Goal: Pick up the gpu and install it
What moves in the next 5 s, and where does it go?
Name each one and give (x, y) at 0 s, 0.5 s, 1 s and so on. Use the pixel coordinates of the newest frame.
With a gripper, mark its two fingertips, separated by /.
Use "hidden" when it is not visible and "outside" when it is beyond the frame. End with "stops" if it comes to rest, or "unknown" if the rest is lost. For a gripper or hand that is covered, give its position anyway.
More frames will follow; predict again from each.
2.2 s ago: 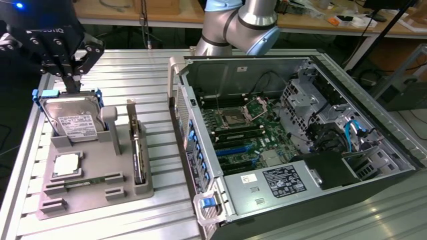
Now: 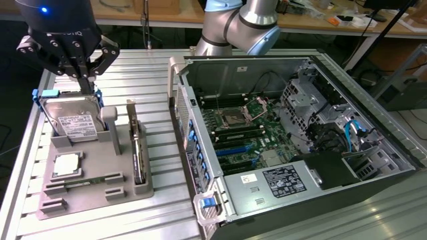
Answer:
gripper: (88, 91)/(88, 91) (88, 91)/(88, 91) (89, 92)/(89, 92) (90, 92)/(90, 92) (91, 93)/(91, 93) (91, 94)/(91, 94) (92, 95)/(91, 95) (93, 97)/(93, 97) (99, 98)/(99, 98) (104, 99)/(104, 99) (105, 103)/(104, 103)

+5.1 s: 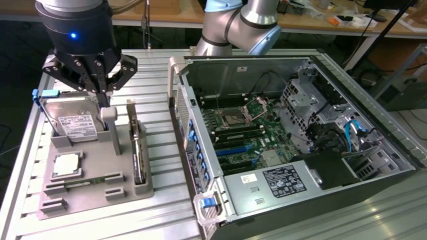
gripper: (105, 103)/(104, 103) (105, 104)/(104, 104) (105, 105)/(104, 105) (104, 109)/(104, 109) (104, 113)/(104, 113) (105, 117)/(104, 117) (105, 119)/(105, 119) (105, 119)/(105, 119) (109, 119)/(101, 119) (117, 118)/(92, 119) (120, 117)/(88, 119)

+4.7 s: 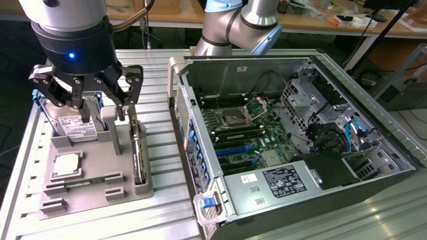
gripper: (117, 118)/(92, 119) (120, 117)/(88, 119) (121, 117)/(89, 119) (124, 118)/(92, 120) (126, 120)/(94, 122) (127, 123)/(94, 125) (127, 126)/(95, 128) (127, 126)/(95, 128) (128, 126)/(96, 129) stops

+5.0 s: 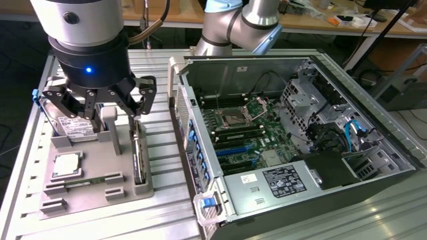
gripper: (131, 127)/(99, 129) (131, 127)/(99, 129) (131, 127)/(99, 129) (132, 128)/(100, 130) (132, 129)/(100, 131) (132, 130)/(100, 132) (132, 132)/(101, 134) (133, 133)/(101, 135) (133, 135)/(102, 137) (136, 136)/(105, 138) (138, 137)/(108, 139)

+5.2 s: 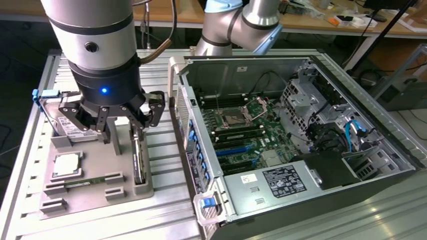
gripper: (139, 137)/(109, 140) (142, 139)/(112, 141) (144, 140)/(114, 142) (144, 140)/(115, 142) (144, 140)/(115, 142) (145, 141)/(115, 143) (145, 142)/(115, 145) stops

